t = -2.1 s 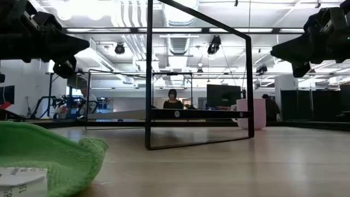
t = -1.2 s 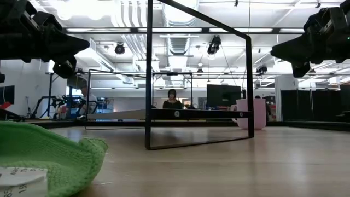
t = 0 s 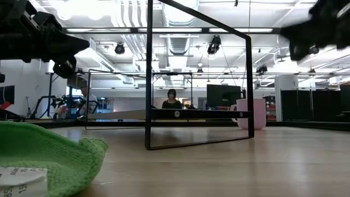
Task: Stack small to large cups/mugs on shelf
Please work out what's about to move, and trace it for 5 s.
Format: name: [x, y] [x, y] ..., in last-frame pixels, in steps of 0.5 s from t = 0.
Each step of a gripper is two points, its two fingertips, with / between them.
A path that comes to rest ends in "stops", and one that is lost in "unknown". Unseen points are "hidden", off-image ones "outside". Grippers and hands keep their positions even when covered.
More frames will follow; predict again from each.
robot's left gripper: [87, 42]/[87, 42] [87, 42]/[87, 42] [85, 25]/[85, 25] outside outside outside outside outside outside stops
robot's right gripper: [281, 25]/[279, 28] outside outside outside outside outside [248, 12]/[248, 13] [248, 47]/[248, 47] [263, 78]/[263, 78] [253, 89]/[252, 88] [254, 96]/[254, 95]

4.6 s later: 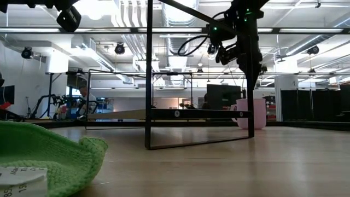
pink mug: [250, 114] [250, 114] [249, 114] [249, 113] [222, 88] [191, 66] [167, 62] [143, 61] [139, 74] [137, 87] [139, 92]
robot's left gripper: outside outside outside outside outside outside outside [101, 7]/[101, 7] stops
robot's right gripper: [251, 91]/[251, 91] [250, 96]/[250, 96] [247, 98]/[247, 97] [248, 104]/[248, 103] [225, 84]/[225, 84] [191, 44]/[191, 44] [165, 49]/[166, 49] [146, 46]/[146, 46] [142, 59]/[142, 59] [138, 75]/[138, 75] [140, 77]/[141, 78]

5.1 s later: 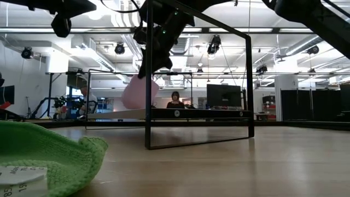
robot's left gripper: [101, 6]/[101, 6] outside outside outside outside outside [107, 0]/[107, 0] [115, 6]/[115, 6] [126, 15]/[127, 10] [114, 12]/[114, 6] outside
robot's right gripper: [140, 77]/[140, 77] [138, 76]/[139, 76] [153, 68]/[153, 68] [164, 88]/[164, 88] [158, 90]/[158, 90] [152, 86]/[152, 86] [155, 83]/[155, 83] [170, 62]/[170, 62] [188, 35]/[188, 35] [204, 29]/[205, 32] [206, 29]/[207, 31]

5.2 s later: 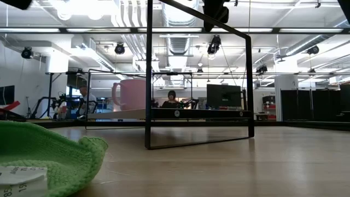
tall peach cup: hidden hidden hidden hidden hidden hidden hidden [63, 41] [125, 61] [139, 73] [147, 79]
robot's left gripper: outside outside outside outside outside outside outside [85, 15]/[85, 15] [136, 39]/[136, 39] [150, 53]/[150, 53] [154, 55]/[154, 55]
robot's right gripper: [206, 29]/[207, 32] [206, 29]/[207, 32] [209, 32]/[209, 35] [215, 35]/[215, 37] [215, 35]/[215, 37] [215, 35]/[215, 37] [214, 35]/[214, 37] [217, 39]/[217, 40] [230, 27]/[230, 28] [256, 30]/[257, 32] [252, 21]/[254, 23]

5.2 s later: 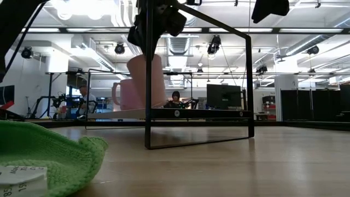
tall peach cup: [148, 80] [151, 82] [154, 84] stops
robot's left gripper: [154, 58]/[154, 58] [158, 61]/[158, 61] [157, 65]/[157, 65] [160, 68]/[163, 66] [161, 63]/[164, 60] [161, 40]/[163, 36] [159, 22]/[161, 17] [161, 19]/[164, 14] [162, 16]/[163, 11] [172, 12]/[174, 5] [177, 8]/[179, 1]
robot's right gripper: [252, 21]/[254, 23] [252, 21]/[253, 23] [252, 21]/[253, 23] [252, 21]/[253, 23] [253, 21]/[254, 23] [274, 7]/[274, 11] outside outside outside outside outside

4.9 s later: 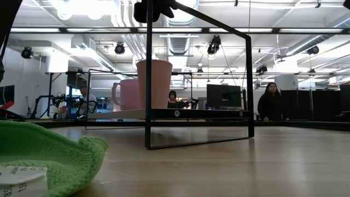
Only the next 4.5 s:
robot's left gripper: [176, 9]/[178, 2] [178, 7]/[181, 0] [178, 7]/outside [178, 7]/outside [178, 5]/outside [178, 5]/outside [178, 5]/outside [177, 5]/outside [173, 2]/outside outside
robot's right gripper: outside outside outside outside outside outside outside outside outside [333, 19]/[333, 19]

